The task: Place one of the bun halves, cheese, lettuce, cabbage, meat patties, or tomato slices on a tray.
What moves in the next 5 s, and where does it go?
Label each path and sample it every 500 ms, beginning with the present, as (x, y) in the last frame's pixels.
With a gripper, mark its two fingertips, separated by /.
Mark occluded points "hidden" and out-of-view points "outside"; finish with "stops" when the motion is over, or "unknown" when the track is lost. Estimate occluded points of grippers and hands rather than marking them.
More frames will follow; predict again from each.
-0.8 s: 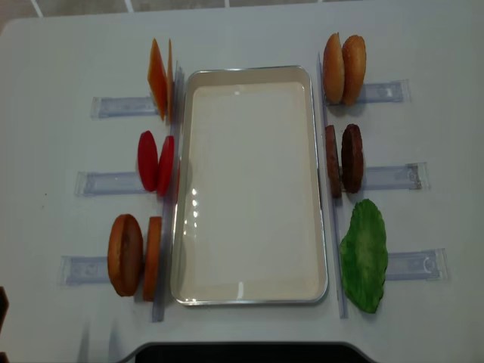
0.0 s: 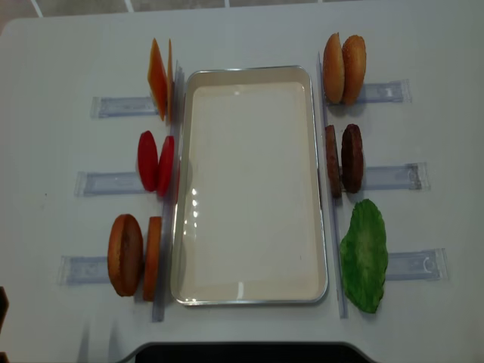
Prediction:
flat bun half: (152, 259) (152, 259) (152, 259) (152, 259) (152, 259) (152, 259) (152, 259) (148, 246) (167, 194) (238, 171) (254, 173)
black gripper: (2, 288)/(0, 287) (2, 289)/(0, 288) (24, 271)/(7, 278) (55, 227)/(25, 237) (95, 205)/(65, 213) (149, 227)/(119, 233) (163, 242)/(133, 245) (155, 241)/(136, 240) (171, 192)/(154, 190) (238, 170)/(222, 169) (252, 178)/(236, 176)

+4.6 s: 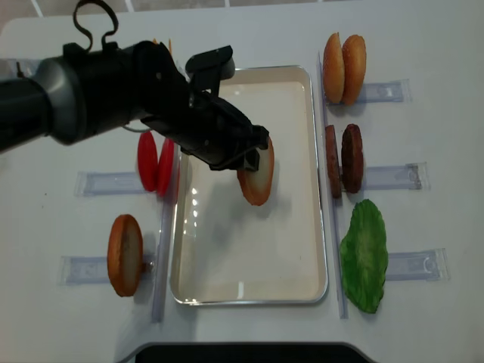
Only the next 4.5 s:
flat bun half: (256, 169) (253, 174) (251, 179) (241, 185) (240, 187) stops
black gripper: (254, 169)/(238, 168) (251, 180)/(235, 178) (248, 191)/(232, 189) (234, 199)/(217, 196) (187, 155)/(163, 153) (140, 112)/(108, 111) (79, 131)/(42, 133) (47, 261)/(18, 274) (40, 286)/(3, 286) (19, 291)/(0, 289)

